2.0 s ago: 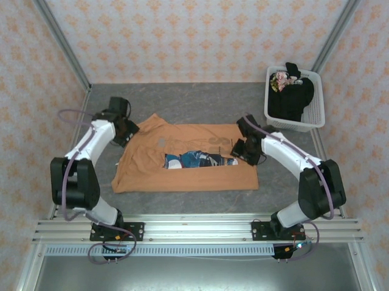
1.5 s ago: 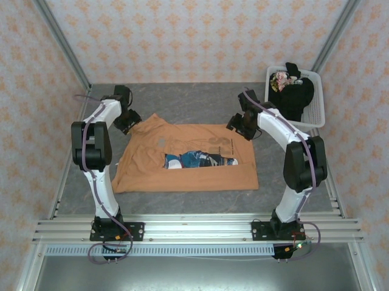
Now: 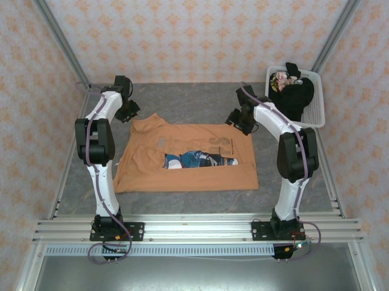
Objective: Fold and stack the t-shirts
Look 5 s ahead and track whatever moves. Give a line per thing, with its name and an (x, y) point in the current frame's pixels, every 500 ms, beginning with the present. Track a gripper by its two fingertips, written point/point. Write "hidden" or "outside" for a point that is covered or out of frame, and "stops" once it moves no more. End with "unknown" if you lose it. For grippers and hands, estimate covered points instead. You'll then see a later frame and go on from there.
orange t-shirt: (186, 158) (186, 158) (186, 158) (186, 158) (186, 157) (186, 157) (186, 157) (186, 161) (186, 164) (185, 167) (186, 168)
robot's left gripper: (130, 118)/(132, 117) (129, 123)/(135, 120) (130, 122)/(133, 121) (131, 122)/(131, 122) (132, 113)/(132, 113) (138, 110)/(138, 110) (139, 110)/(139, 110) (135, 108)/(135, 108) (124, 130)/(124, 130) (121, 161)/(121, 161) (126, 169)/(126, 169)
robot's right gripper: (230, 125)/(240, 131) (230, 126)/(240, 132) (230, 128)/(241, 134) (231, 128)/(241, 134) (236, 119)/(246, 125) (242, 119)/(252, 124) (247, 124)/(247, 124) (250, 121)/(250, 121) (256, 138)/(256, 138) (256, 154)/(256, 154) (259, 157)/(259, 157)

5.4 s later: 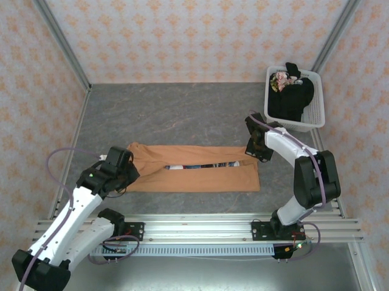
robot's left gripper: (132, 174)/(132, 174) (133, 176)/(133, 176) (132, 176)/(132, 176) (149, 168)/(149, 168) (161, 165)/(161, 165) (157, 176)/(157, 176) (127, 162)/(140, 150) (133, 150)/(146, 143) (132, 152)/(142, 149) (119, 155)/(125, 152) (109, 155)/(112, 152)
robot's right gripper: (258, 156)/(258, 156) (259, 157)/(265, 159) (253, 159)/(255, 160) (251, 164)/(253, 164) (251, 164)/(253, 164) (243, 155)/(247, 156) (242, 154)/(247, 156) (225, 148)/(231, 151) (218, 153)/(222, 155) stops

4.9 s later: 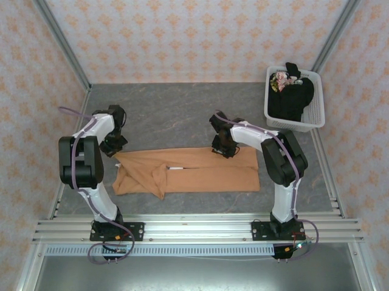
robot's left gripper: (111, 155)/(112, 154) (112, 155)/(121, 147) (121, 154)/(128, 147) (129, 147)/(129, 147) (128, 136)/(128, 136) (123, 144)/(132, 138) (157, 188)/(166, 184) (157, 190)/(164, 188) (160, 189)/(160, 189) (152, 177)/(152, 177) (145, 167)/(145, 167)
robot's right gripper: (218, 153)/(223, 155) (220, 154)/(225, 156) (229, 151)/(235, 154) (254, 164)/(260, 167) (256, 165)/(262, 168) (254, 158)/(262, 161) (245, 152)/(254, 155) (245, 154)/(253, 157) (246, 155)/(254, 159) stops

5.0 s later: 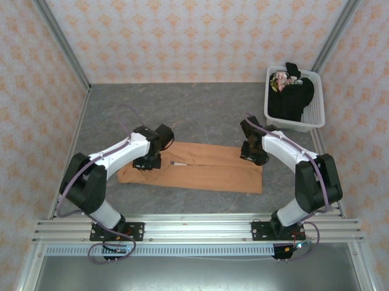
orange t-shirt: (189, 166) (189, 166) (189, 166) (189, 166) (195, 158) (202, 146) (206, 139) stops
robot's left gripper: (144, 167)/(144, 167) (136, 165)/(139, 166) (131, 153)/(140, 152) (144, 170)/(148, 167) (146, 154)/(149, 152) (178, 107)/(183, 104) (183, 94)/(191, 85) (173, 111)/(184, 103) (180, 194)/(191, 188) (189, 189)/(189, 189) (189, 189)/(189, 189)
robot's right gripper: (247, 158)/(255, 161) (247, 160)/(256, 163) (251, 157)/(260, 161) (251, 160)/(257, 163) (251, 164)/(256, 166) (232, 183)/(238, 187) (213, 173)/(221, 180) (234, 155)/(243, 163) (237, 179)/(247, 184) (234, 183)/(244, 188) (229, 186)/(235, 189)

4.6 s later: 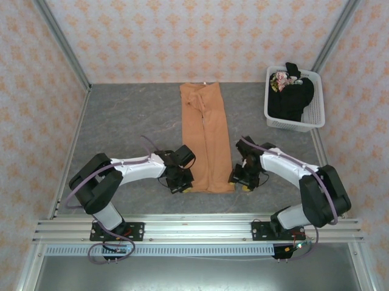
orange t-shirt: (206, 139) (206, 139) (204, 145) (202, 141) (201, 133) (201, 129) (201, 128) stops
robot's left gripper: (189, 189)/(189, 189) (189, 189)/(189, 189) (184, 195)/(184, 195) (185, 190)/(185, 190) (180, 158)/(180, 158) (180, 136)/(180, 136) (180, 131)/(189, 125) (171, 160)/(181, 151) (175, 169)/(181, 159) (176, 167)/(181, 159) (184, 156)/(189, 148)
robot's right gripper: (233, 184)/(242, 188) (229, 187)/(235, 189) (228, 190)/(228, 190) (229, 188)/(229, 188) (225, 153)/(225, 153) (222, 129)/(222, 129) (214, 121)/(224, 126) (224, 141)/(236, 148) (220, 153)/(229, 161) (223, 156)/(223, 156) (223, 156)/(223, 156)

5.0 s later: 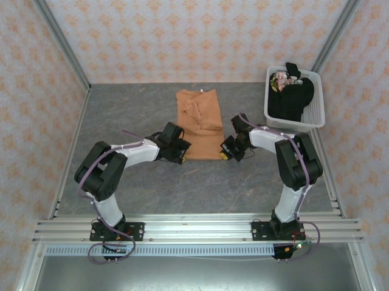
orange t-shirt: (201, 126) (201, 126) (201, 126) (199, 109) (200, 139) (202, 143) (203, 138) (204, 131) (205, 123) (203, 126) (193, 139)
robot's left gripper: (184, 156)/(189, 148) (178, 160)/(183, 151) (179, 157)/(180, 157) (180, 112)/(180, 112) (178, 164)/(178, 164) (177, 181)/(177, 181) (179, 145)/(179, 145) (183, 118)/(185, 114) (174, 118)/(180, 108) (191, 130)/(196, 122) (171, 148)/(175, 142)
robot's right gripper: (223, 156)/(223, 156) (222, 156)/(222, 156) (222, 156)/(222, 156) (220, 112)/(220, 112) (223, 163)/(223, 163) (227, 186)/(227, 186) (224, 146)/(224, 146) (221, 112)/(221, 113) (221, 94)/(229, 106) (220, 114)/(225, 119) (203, 146)/(208, 151)

